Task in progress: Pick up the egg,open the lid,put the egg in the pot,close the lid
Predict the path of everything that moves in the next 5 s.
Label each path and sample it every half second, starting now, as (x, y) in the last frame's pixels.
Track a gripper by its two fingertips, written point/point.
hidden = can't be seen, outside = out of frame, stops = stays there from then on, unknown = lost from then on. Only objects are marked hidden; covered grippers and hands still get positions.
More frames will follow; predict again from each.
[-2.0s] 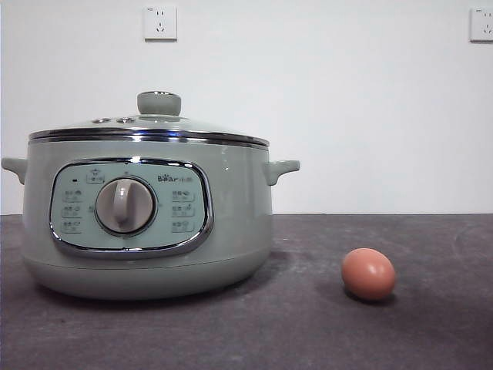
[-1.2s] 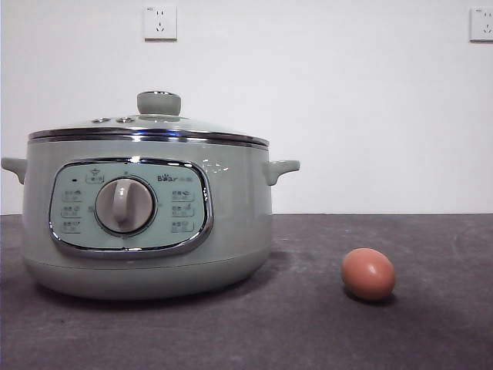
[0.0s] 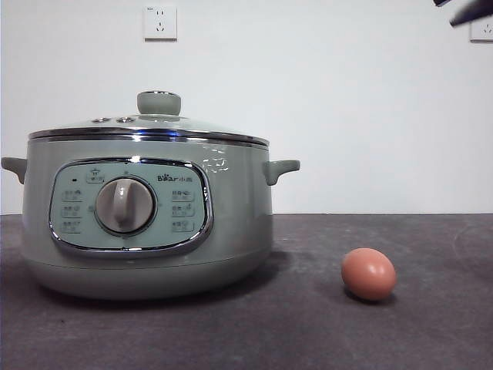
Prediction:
brown egg: (368, 274) (368, 274) (368, 274) (369, 274) (391, 190) (450, 78) (457, 81) (448, 75) (385, 55) (249, 54) hidden
glass pot lid with knob: (149, 123) (149, 123) (149, 123) (149, 123) (149, 123) (149, 123) (149, 123) (153, 106) (165, 46) hidden hidden
left gripper: outside (6, 5)/(15, 0) outside outside outside (130, 66)/(170, 42) (144, 109)/(192, 101) (147, 89)/(188, 84) (151, 22)/(193, 15) outside outside
right gripper: (436, 5)/(451, 24) (401, 18)/(468, 78) (336, 205)/(421, 222) (340, 284)/(395, 289) (360, 198)/(414, 205) (415, 84)/(468, 104) (422, 88)/(475, 107) (414, 81)/(465, 101) (354, 58)/(397, 81) (224, 54)/(262, 76) (150, 131)/(186, 147)

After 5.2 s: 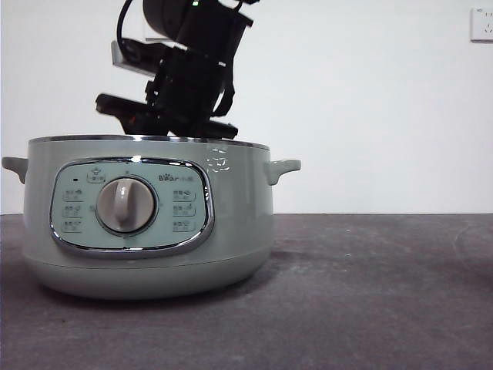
glass pot lid with knob: hidden hidden hidden hidden hidden (120, 69) (147, 109) (150, 121) stops
left gripper: outside outside outside outside outside (114, 43)/(158, 40) (141, 88)/(183, 84) (144, 106)/(186, 102) (144, 111)/(190, 106) (142, 115)/(194, 106) outside
right gripper: (136, 177)/(172, 190) (133, 201)/(181, 211) (171, 119)/(222, 130) (201, 54)/(253, 64) outside outside outside outside outside outside outside

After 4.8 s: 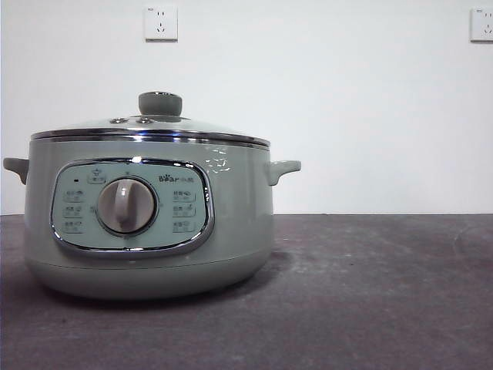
right gripper: outside (384, 8)/(391, 18) (407, 18)/(414, 28) (415, 24)/(422, 34) (416, 25)/(423, 35) (416, 25)/(423, 35) (416, 25)/(423, 35) (416, 25)/(423, 35) (425, 18)/(431, 29) outside outside

